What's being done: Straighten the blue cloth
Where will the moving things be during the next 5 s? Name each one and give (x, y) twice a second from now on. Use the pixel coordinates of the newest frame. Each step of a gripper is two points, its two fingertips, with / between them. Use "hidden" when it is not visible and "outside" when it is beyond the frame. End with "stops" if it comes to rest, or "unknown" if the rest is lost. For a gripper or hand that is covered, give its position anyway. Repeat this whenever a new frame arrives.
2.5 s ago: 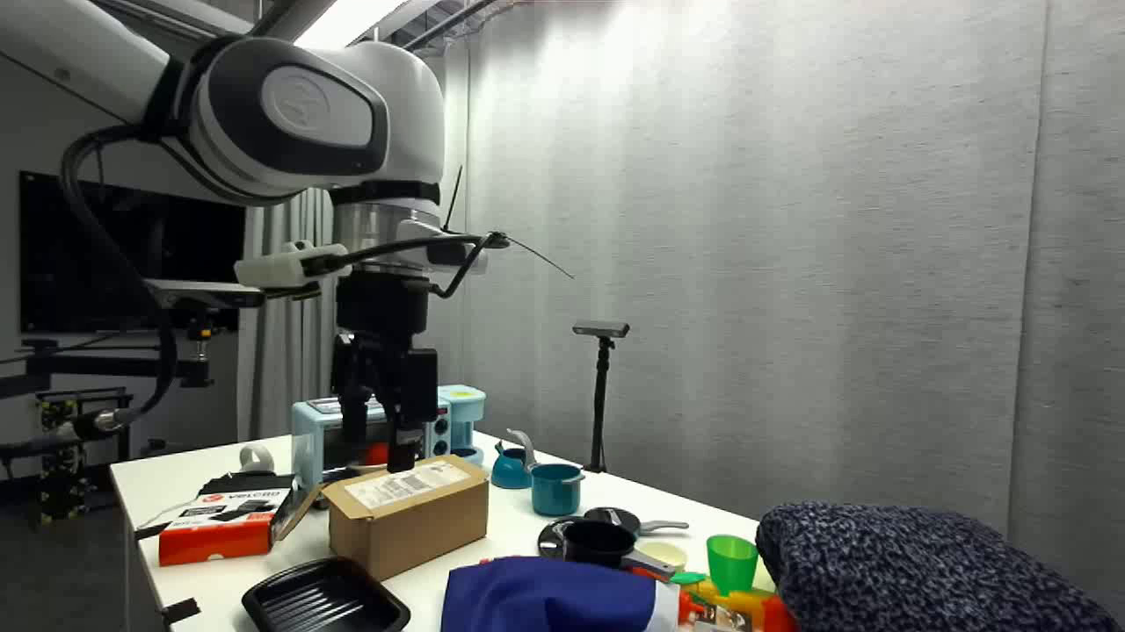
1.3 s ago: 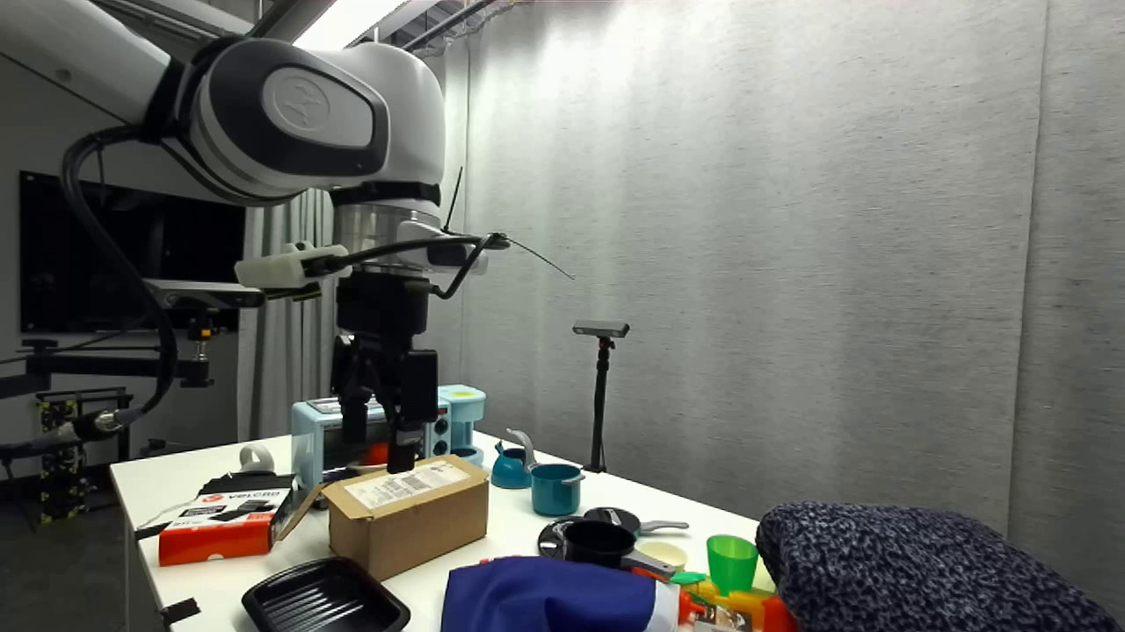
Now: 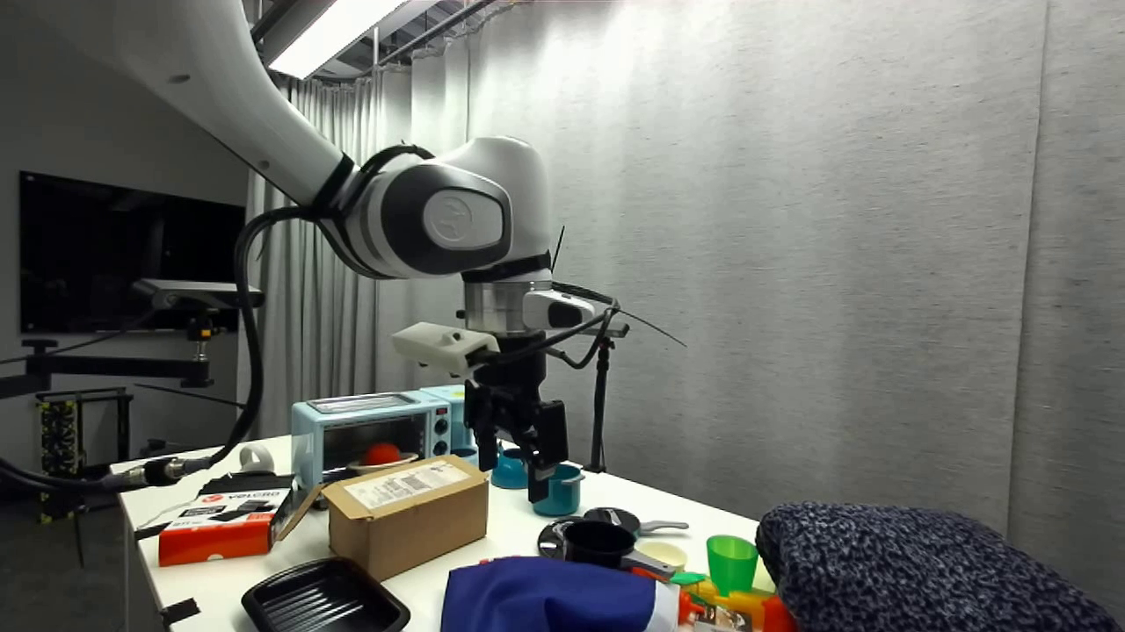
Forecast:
blue cloth with white trim: (559, 606) (559, 606) (559, 606) (559, 606) (556, 609) (532, 604) (506, 600) (505, 590) (499, 588) (480, 588) (478, 584)
gripper: (538, 498)/(492, 471) (540, 496)/(493, 470) (546, 514)/(499, 486) (543, 604)/(493, 573) outside/(493, 630) outside outside (465, 601)/(462, 601) (439, 584)/(436, 583) (425, 601)/(422, 600) (429, 605)/(410, 607)

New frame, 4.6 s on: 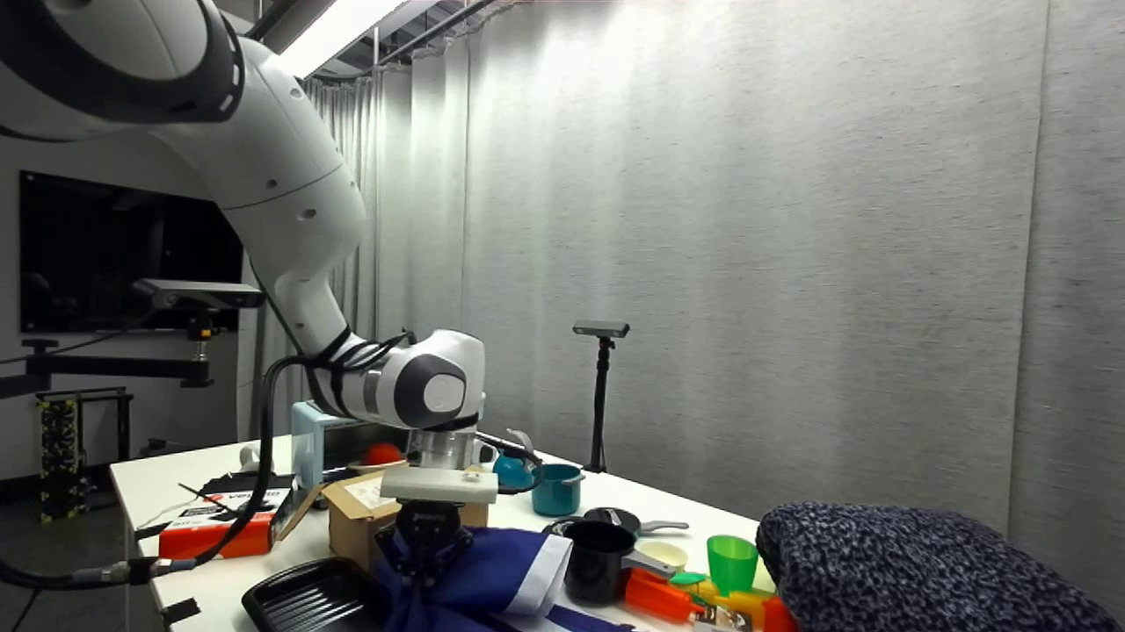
blue cloth with white trim: (476, 588) (478, 583) (497, 586) (503, 587) (503, 588) (503, 588) (503, 588) (503, 588) (495, 585) (482, 577) (477, 576)
gripper: (418, 603)/(414, 603) (444, 601)/(418, 602) (520, 589)/(464, 576) (539, 591)/(494, 561) (579, 598)/(540, 556) (586, 570)/(547, 528) (567, 570)/(541, 541) (556, 563)/(551, 559) (540, 553)/(540, 553) (485, 512)/(484, 511) (438, 494)/(438, 494)

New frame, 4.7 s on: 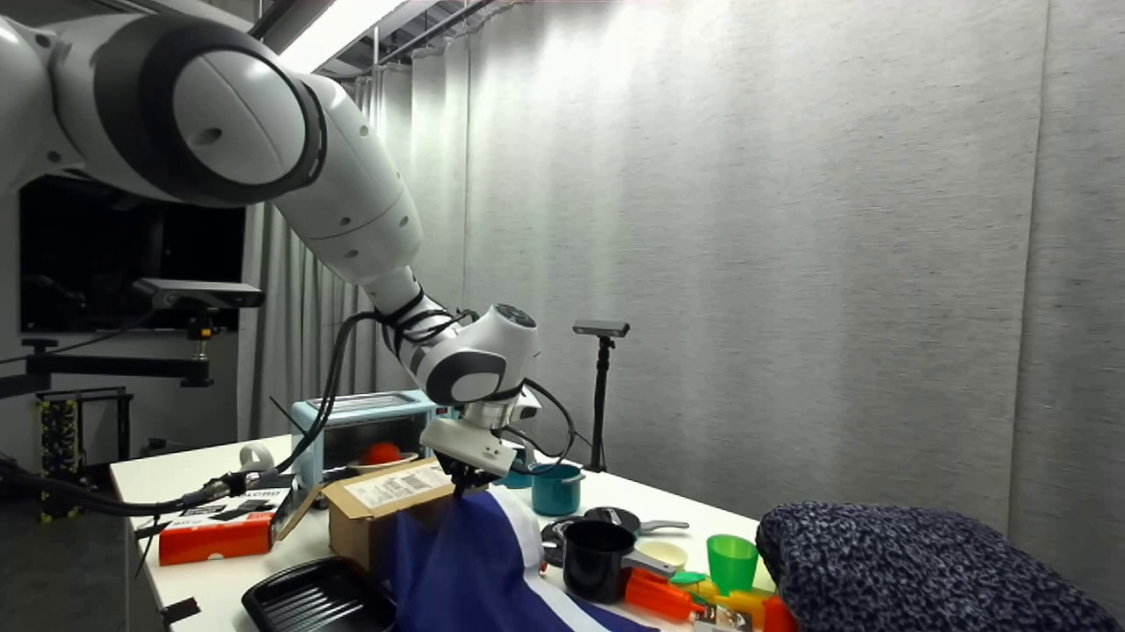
gripper: (460, 496)/(459, 496) (437, 502)/(427, 499) (484, 509)/(445, 504) (471, 553)/(416, 543) (457, 573)/(396, 568) (430, 579)/(370, 569) (419, 577)/(361, 565) (424, 577)/(362, 573) (421, 573)/(358, 570) (420, 575)/(358, 571) (458, 554)/(395, 560)

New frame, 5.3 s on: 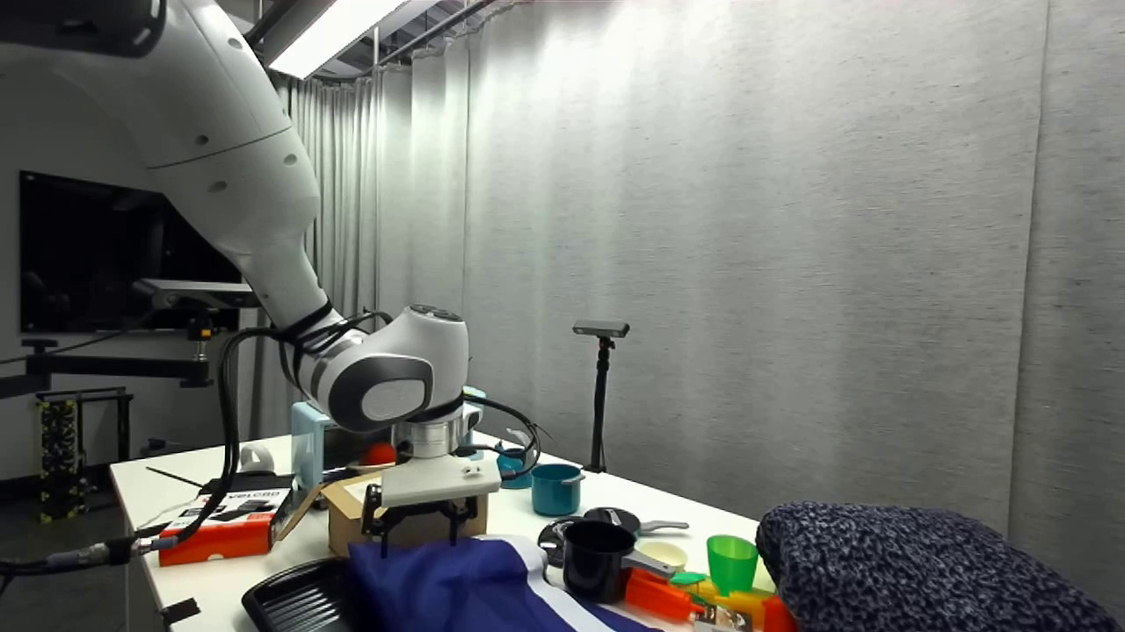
blue cloth with white trim: (468, 592) (468, 592) (468, 592) (468, 592) (468, 592) (468, 592) (465, 591) (457, 591) (449, 590) (435, 590) (410, 590)
gripper: (450, 542)/(388, 552) (423, 537)/(361, 549) (425, 542)/(362, 554) (432, 546)/(370, 562) (430, 544)/(371, 566) (399, 546)/(344, 568) (392, 550)/(336, 573) (383, 555)/(340, 577) (355, 557)/(343, 564) (290, 563)/(290, 564) (259, 576)/(258, 577)

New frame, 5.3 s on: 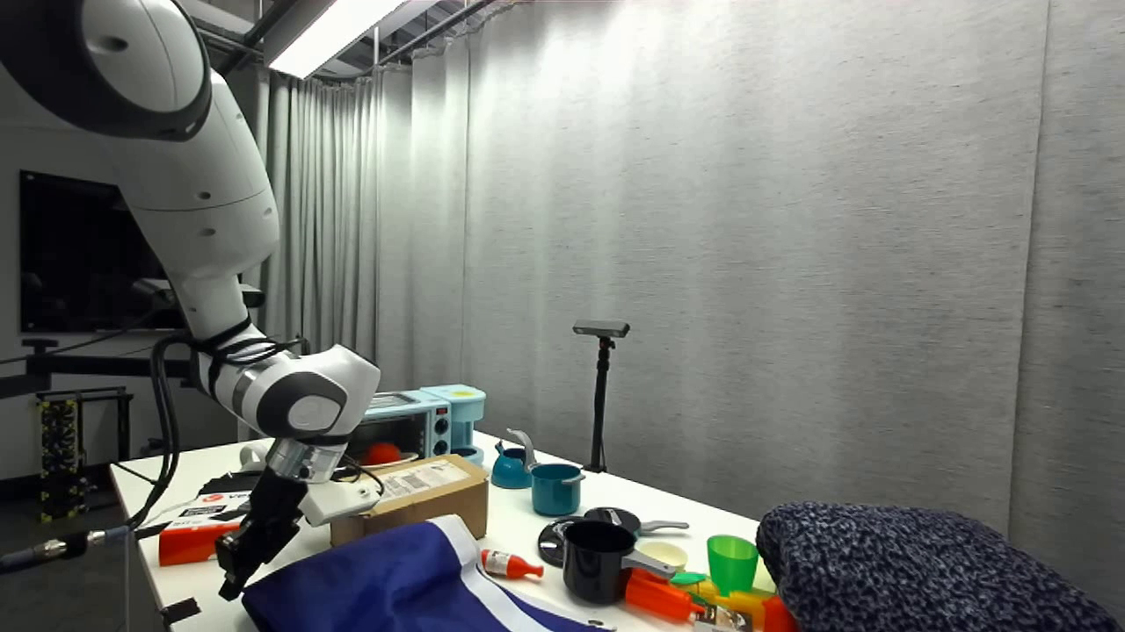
brown cardboard box: (406, 516) (408, 514) (417, 510) (434, 503) (453, 498) (463, 494) stops
gripper: (231, 593)/(230, 593) (286, 560)/(257, 574) (335, 539)/(301, 559) (359, 538)/(352, 544) (396, 520)/(396, 520) (416, 515)/(416, 515) (416, 514)/(411, 518) (413, 513)/(379, 524) (415, 524)/(363, 529) (424, 532)/(374, 529) (439, 542)/(397, 538)

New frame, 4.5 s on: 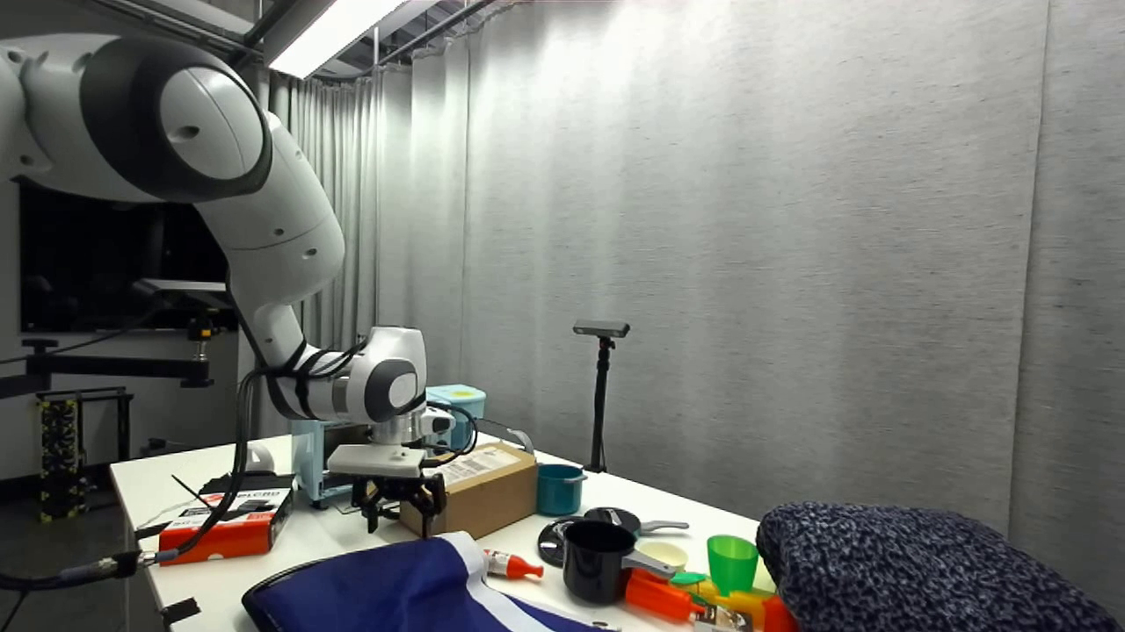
gripper: (425, 533)/(376, 529) (439, 543)/(397, 539) (424, 550)/(400, 549) (402, 552)/(402, 552) (393, 546)/(393, 546) (398, 546)/(397, 546) (405, 551)/(404, 551) (395, 571)/(395, 571) (373, 538)/(373, 538) (392, 518)/(391, 518) (411, 557)/(411, 557)

